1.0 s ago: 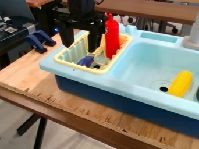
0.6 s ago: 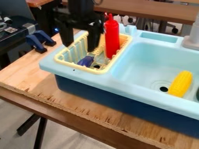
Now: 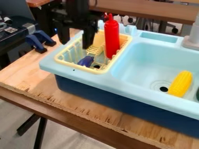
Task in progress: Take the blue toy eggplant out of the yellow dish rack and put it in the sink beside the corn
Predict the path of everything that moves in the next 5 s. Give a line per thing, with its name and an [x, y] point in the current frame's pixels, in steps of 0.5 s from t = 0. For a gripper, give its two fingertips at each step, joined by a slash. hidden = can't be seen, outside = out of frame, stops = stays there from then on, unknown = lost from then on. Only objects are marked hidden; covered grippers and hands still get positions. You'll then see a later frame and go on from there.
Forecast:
blue toy eggplant: [85, 62] [85, 62] [85, 62] [85, 62] [85, 62] [86, 62] [83, 49] [97, 23] [129, 27] [144, 53] [143, 67]
black robot gripper: [64, 44]/[86, 49] [66, 51]/[87, 56] [69, 55]/[90, 59] [71, 64]/[93, 68] [72, 68]/[94, 72] [75, 66]/[94, 71] [72, 54]/[90, 59] [86, 31]/[103, 35] [117, 35]/[134, 41] [130, 59]/[147, 68] [128, 73]/[147, 81]

